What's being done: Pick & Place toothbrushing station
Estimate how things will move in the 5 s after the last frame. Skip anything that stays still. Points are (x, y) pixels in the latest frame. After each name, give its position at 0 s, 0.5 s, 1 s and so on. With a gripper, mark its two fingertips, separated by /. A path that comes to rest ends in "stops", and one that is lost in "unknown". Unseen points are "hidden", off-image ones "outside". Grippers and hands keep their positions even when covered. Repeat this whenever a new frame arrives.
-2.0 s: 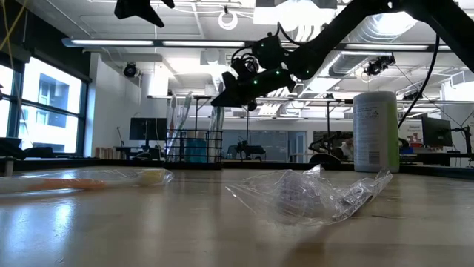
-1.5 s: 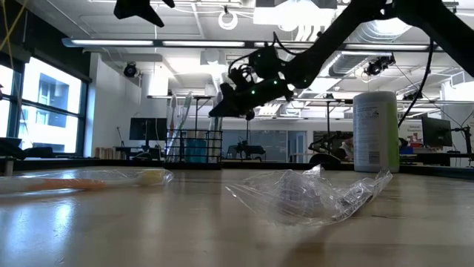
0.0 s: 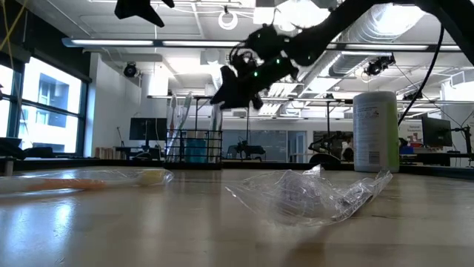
wrapped orange and white toothbrush: (74, 181) (74, 181) (74, 181) (74, 181) (74, 181) (74, 181) (74, 181) (74, 181) (74, 181) (74, 181) (57, 180)
robot's left gripper: (163, 28)/(173, 10) (150, 32)/(157, 13) (102, 69)/(103, 50) (112, 92)/(110, 73) (115, 92)/(107, 74) (105, 105)/(100, 87) (129, 83)/(127, 55) (112, 96)/(122, 72) (97, 168)/(115, 159) (83, 182)/(100, 180) (66, 195)/(75, 200)
robot's right gripper: (211, 103)/(220, 108) (237, 83)/(246, 87) (281, 91)/(290, 95) (314, 93)/(320, 100) (329, 90)/(338, 97) (339, 81)/(347, 89) (376, 69)/(373, 79) (398, 61)/(384, 69) (440, 60)/(414, 70) stops

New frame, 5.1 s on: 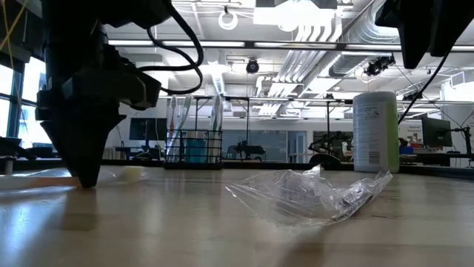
wrapped orange and white toothbrush: (53, 180) (46, 182) (102, 131) (153, 68) (165, 24) (182, 43) (187, 70) (176, 85) (175, 104) (176, 124) (175, 129)
robot's left gripper: (67, 195)/(72, 198) (73, 186)/(74, 186) (142, 122)/(142, 122) (170, 68)/(170, 68) (179, 20)/(179, 20) (194, 34)/(194, 34) (191, 61)/(191, 61) (177, 72)/(177, 72) (180, 89)/(180, 89) (180, 108)/(180, 108) (174, 119)/(174, 119)
robot's right gripper: (439, 59)/(413, 68) (440, 57)/(415, 67) (445, 58)/(418, 68) (435, 57)/(411, 65) (420, 71)/(404, 78) (384, 78)/(382, 85) (378, 79)/(382, 86) (363, 81)/(371, 89) (350, 81)/(359, 89) (351, 81)/(361, 89) (346, 83)/(355, 91)

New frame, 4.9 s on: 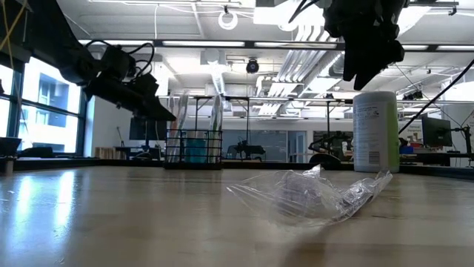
robot's left gripper: (175, 118)/(175, 118) (173, 121)/(173, 121) (172, 122)/(174, 120) (170, 123)/(175, 116) (171, 97)/(175, 89) (175, 60)/(175, 46) (176, 21)/outside (171, 12)/outside (171, 24)/outside (170, 28)/(169, 1) (168, 34)/(167, 8)
robot's right gripper: (347, 82)/(357, 90) (344, 83)/(353, 91) (341, 83)/(350, 91) (336, 81)/(346, 90) (341, 84)/(338, 88) (339, 88)/(324, 86) (319, 118)/(302, 113) (335, 167)/(310, 160) (325, 173)/(296, 165) (332, 199)/(312, 195) (327, 188)/(325, 187)

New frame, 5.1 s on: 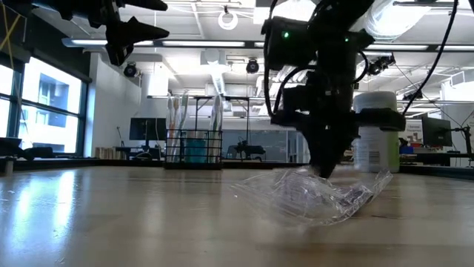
wrapped pink and white toothbrush: (327, 175) (305, 95) (289, 28) (278, 1) hidden (278, 0) (277, 3) (260, 5) (244, 7) (221, 1) (235, 18)
robot's left gripper: (169, 34)/(167, 9) (173, 36)/(174, 19) (180, 14)/outside (204, 21)/(207, 6) outside outside outside outside outside outside outside
robot's right gripper: (322, 179)/(321, 179) (296, 92)/(296, 92) (279, 19)/(279, 19) outside outside outside outside outside (274, 1)/(277, 11) outside outside

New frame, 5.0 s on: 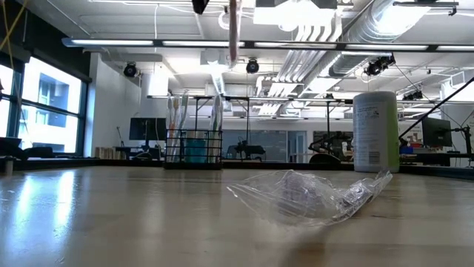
wrapped pink and white toothbrush: (235, 18) (238, 27) (244, 28) (244, 33) (244, 32) (244, 33) (244, 34) (251, 32) (258, 29) (252, 38) (224, 63)
robot's left gripper: outside outside outside outside outside outside (252, 0)/outside (252, 2)/outside (224, 15)/(227, 4) (175, 22)/(177, 15) (147, 7)/outside
robot's right gripper: outside outside outside outside outside outside outside outside outside outside (227, 23)/(227, 24)

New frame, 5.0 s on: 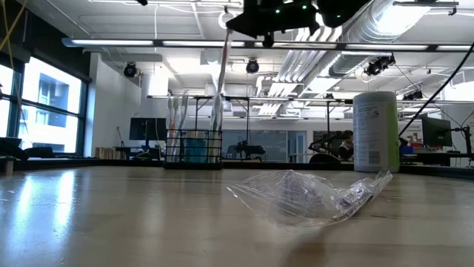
wrapped pink and white toothbrush: (224, 63) (228, 72) (222, 88) (219, 93) (218, 104) (218, 114) (216, 123) (216, 125) (216, 127) stops
robot's left gripper: (147, 7)/outside (149, 26)/(148, 19) (168, 36)/(170, 30) (168, 51)/(169, 44) (168, 50)/(169, 43) (169, 50)/(170, 43) (169, 50)/(170, 43) (172, 59)/(174, 53) (176, 58)/(178, 51) (176, 58)/(178, 51) (172, 61)/(173, 55)
robot's right gripper: (227, 23)/(227, 24) (226, 38)/(227, 38) (219, 54)/(219, 55) (217, 60)/(218, 60) (214, 74)/(214, 74) (212, 90)/(212, 90) (213, 96)/(213, 96) (214, 102)/(214, 102) (214, 105)/(214, 105) (214, 110)/(220, 113) (230, 92)/(238, 95)

